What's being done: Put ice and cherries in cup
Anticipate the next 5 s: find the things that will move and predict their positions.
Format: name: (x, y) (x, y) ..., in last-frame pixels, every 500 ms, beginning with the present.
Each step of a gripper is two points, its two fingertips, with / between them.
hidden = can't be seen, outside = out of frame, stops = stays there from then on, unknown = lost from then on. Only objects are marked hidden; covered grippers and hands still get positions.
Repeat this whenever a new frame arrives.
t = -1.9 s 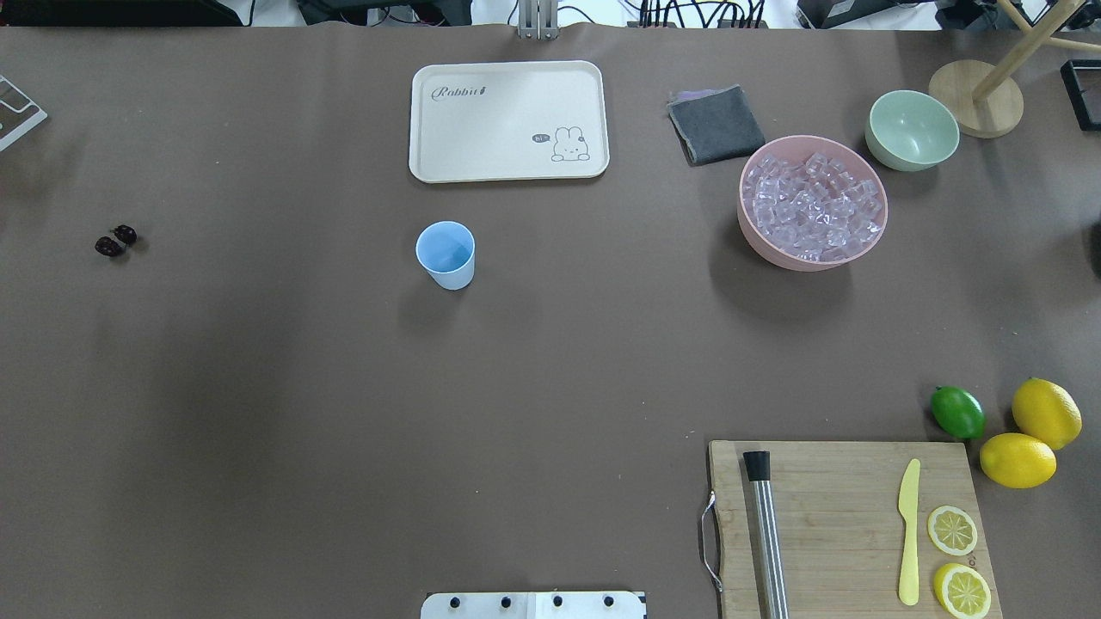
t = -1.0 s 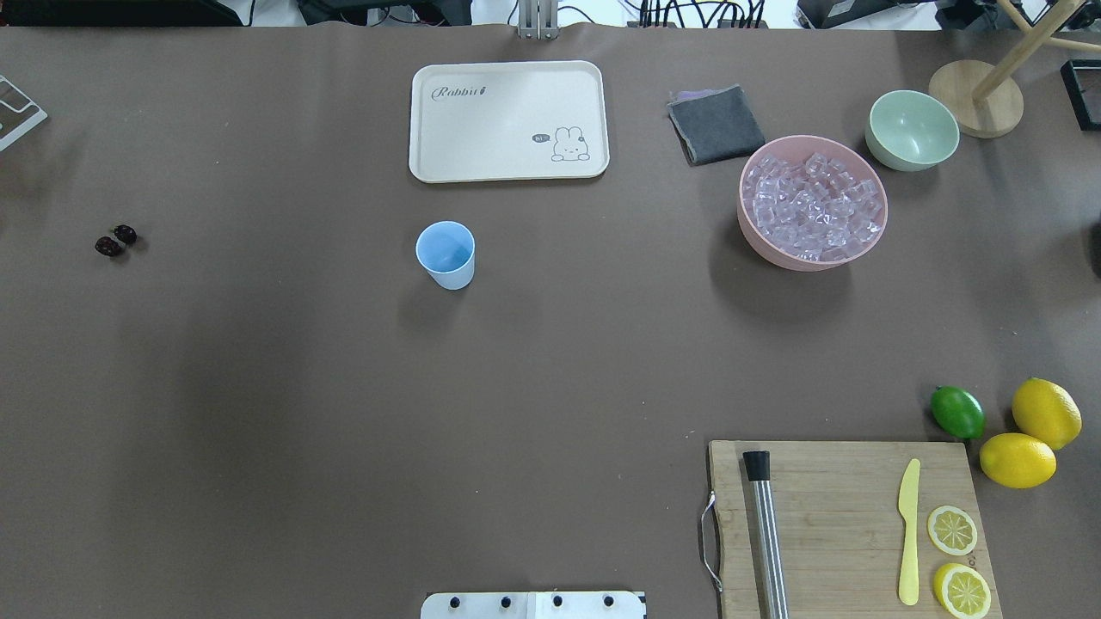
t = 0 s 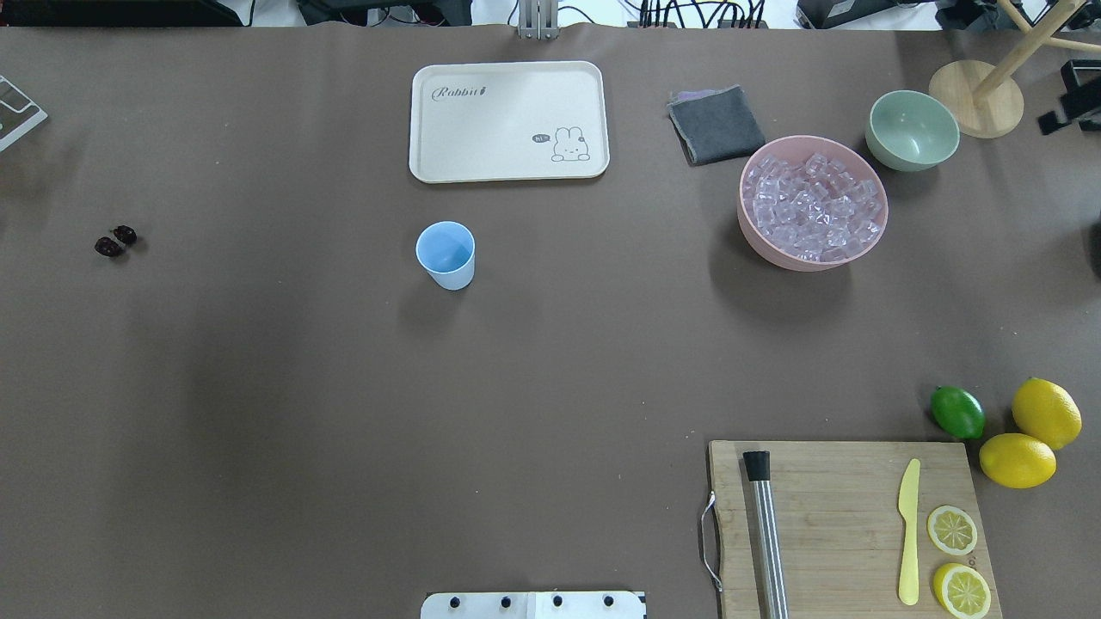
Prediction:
robot's right gripper: (999, 122)/(1058, 110) (755, 144)/(811, 119) (726, 157)/(771, 122) (749, 176)/(787, 138) (757, 205)/(792, 165) (757, 215)/(792, 176) (757, 217)/(791, 179) (758, 217)/(788, 183) (758, 214)/(782, 187) (761, 211)/(777, 192) (762, 209)/(775, 194)

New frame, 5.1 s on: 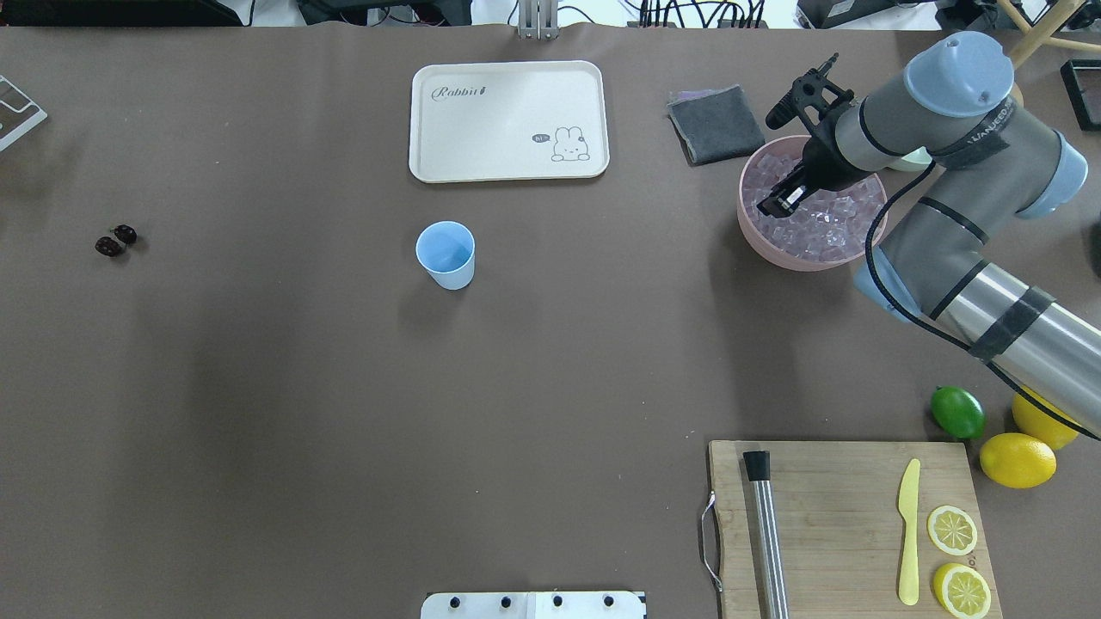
clear ice cube: (766, 210) (763, 187) (761, 165) (717, 151) (538, 166) (440, 209) hidden hidden hidden (442, 268) (442, 268)
robot's right gripper: (763, 208)/(774, 195) (764, 207)/(775, 195) (772, 192)/(783, 180) (731, 151)/(745, 141) (545, 166)/(565, 158) (423, 218)/(445, 211) (416, 237)/(438, 230) (427, 242)/(448, 235) (422, 239)/(462, 226) (507, 151)/(557, 138) (714, 121)/(767, 121)

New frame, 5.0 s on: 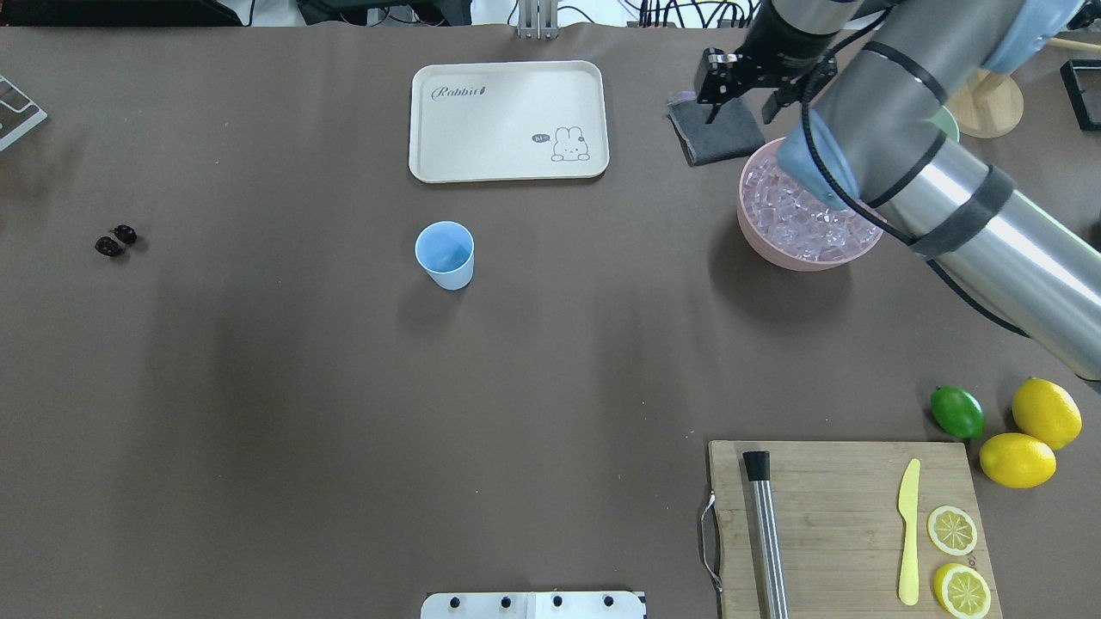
clear ice cube: (802, 201) (802, 201) (802, 201) (802, 201) (802, 201) (802, 201) (802, 201) (802, 201) (803, 203) (804, 182) (749, 161)
robot's left gripper: outside outside outside outside/(8, 142) outside/(7, 144) outside/(9, 145) outside/(12, 145) stops
robot's right gripper: (709, 120)/(762, 120) (807, 162)/(874, 159) (799, 193)/(865, 188) (787, 196)/(847, 191) (785, 196)/(842, 192) (784, 194)/(827, 190) (779, 195)/(822, 191) (783, 199)/(820, 195) (793, 201)/(810, 199) (798, 179)/(812, 178) (745, 152)/(760, 151)

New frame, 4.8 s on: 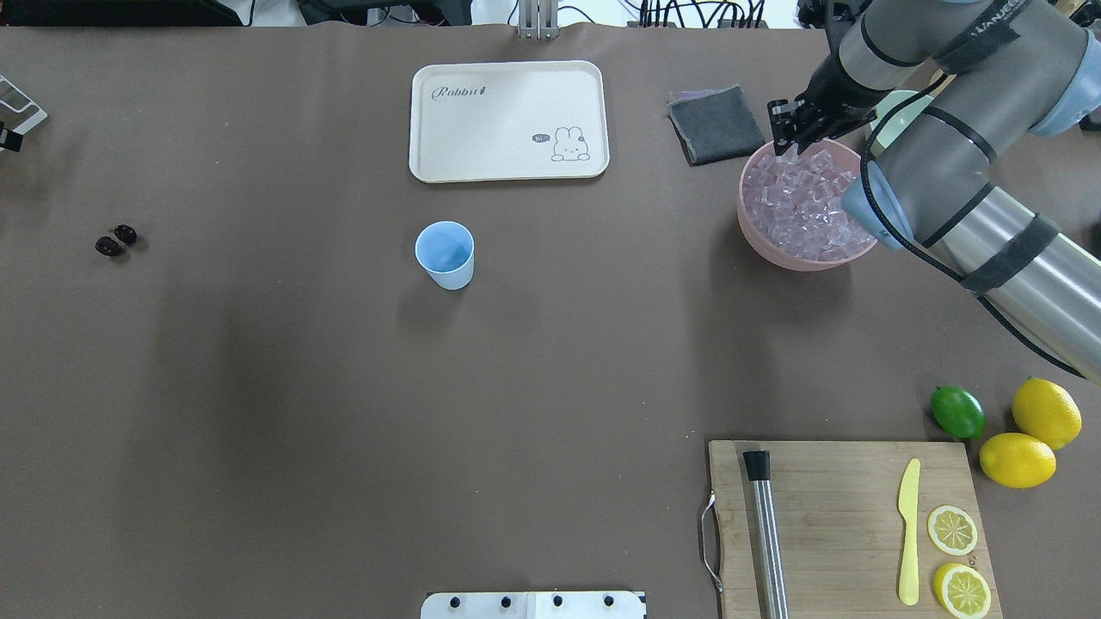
clear ice cube: (788, 155) (663, 175) (523, 205) (451, 231) (452, 245) (452, 260) stops
robot's left gripper: outside/(17, 143) outside/(32, 148) outside/(37, 144) outside/(39, 144) outside/(37, 148) stops
robot's right gripper: (776, 152)/(790, 151) (625, 175)/(640, 174) (473, 213)/(489, 212) (444, 226)/(460, 226) (429, 236)/(460, 235) (548, 188)/(612, 181) (754, 184)/(813, 166) (794, 219)/(851, 195) (805, 232)/(852, 205) (815, 233)/(849, 209) (822, 231)/(849, 209)

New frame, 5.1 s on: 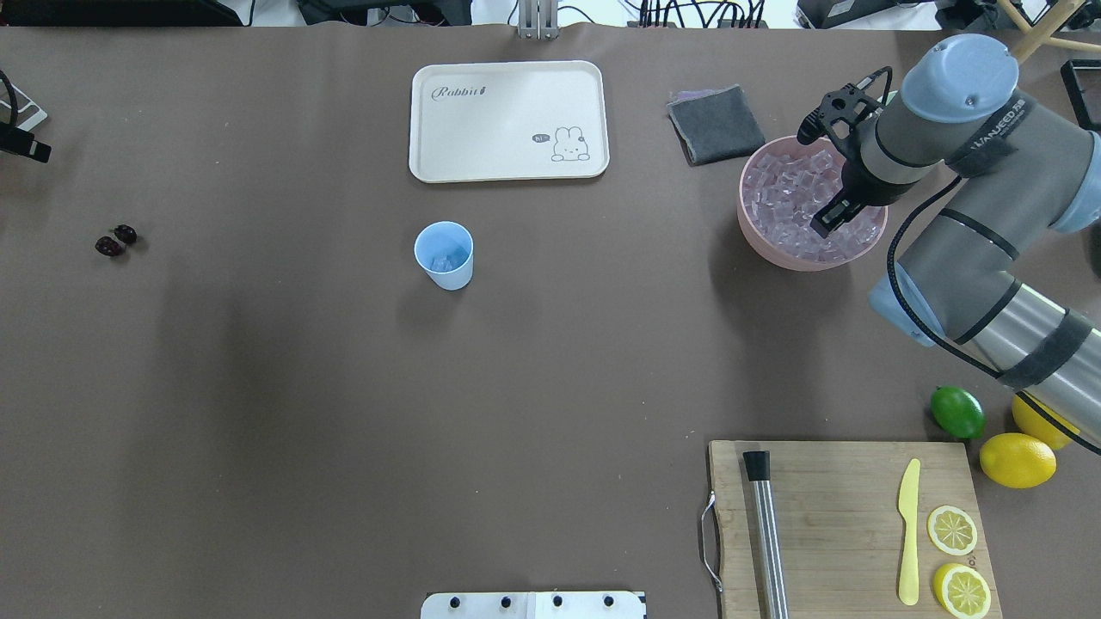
clear ice cube: (829, 230) (829, 230) (829, 230) (816, 228) (759, 219) (702, 209) (655, 201) hidden hidden hidden hidden
robot's left gripper: outside/(45, 154) outside/(47, 153) outside/(52, 155) outside/(55, 156) outside/(55, 157) outside/(56, 156) outside/(60, 159) (5, 146)/(64, 164) (12, 152)/(71, 170) (12, 156)/(71, 175) (24, 166)/(82, 185)
robot's right gripper: (822, 231)/(849, 209) (822, 234)/(849, 211) (826, 236)/(852, 214) (830, 231)/(849, 215) (831, 224)/(845, 213) (796, 188)/(812, 179) (598, 210)/(617, 205) (420, 260)/(440, 259) (414, 245)/(434, 244) (431, 220)/(451, 220) (440, 224)/(458, 224)

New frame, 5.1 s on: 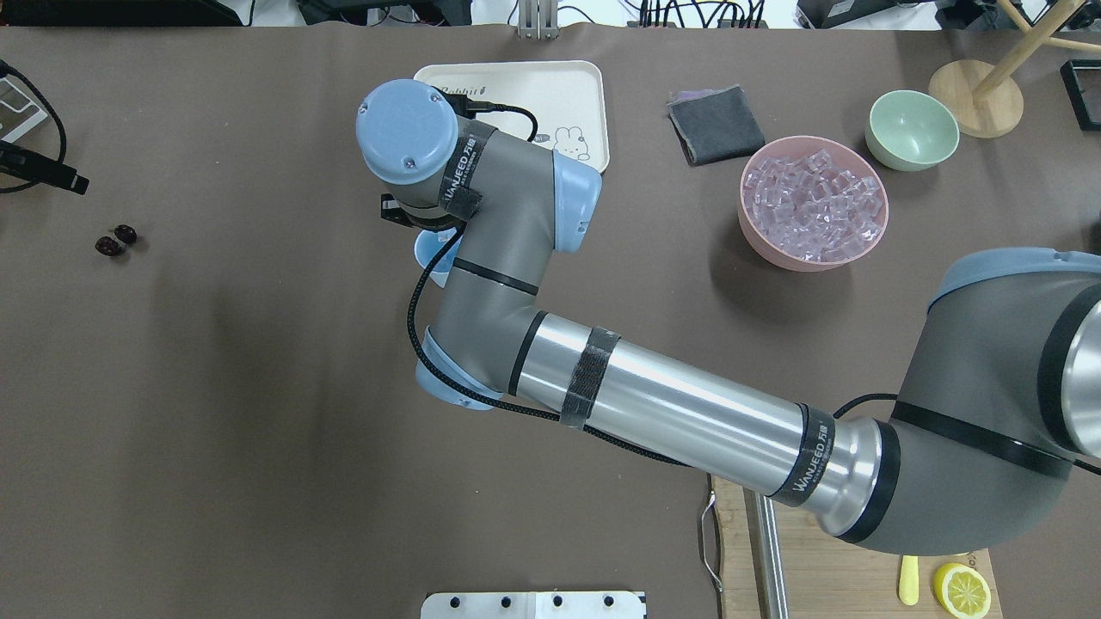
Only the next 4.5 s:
dark cherry pair: (115, 241) (115, 241) (115, 241) (116, 241) (119, 241) (122, 241) (123, 235) (122, 223) (146, 206) (234, 167)
robot's left gripper: (25, 167)/(82, 185) (31, 172)/(87, 191) (44, 190)/(99, 207) (70, 197)/(123, 217) (90, 219)/(143, 237) (104, 228)/(148, 243) (118, 233)/(135, 238) (122, 216)/(134, 219) (159, 172)/(172, 175) (279, 171)/(293, 171)
robot's right gripper: (440, 224)/(459, 224) (431, 227)/(466, 226) (465, 192)/(534, 191) (717, 155)/(781, 143) (1016, 164)/(1074, 140) (1098, 198)/outside outside outside outside outside

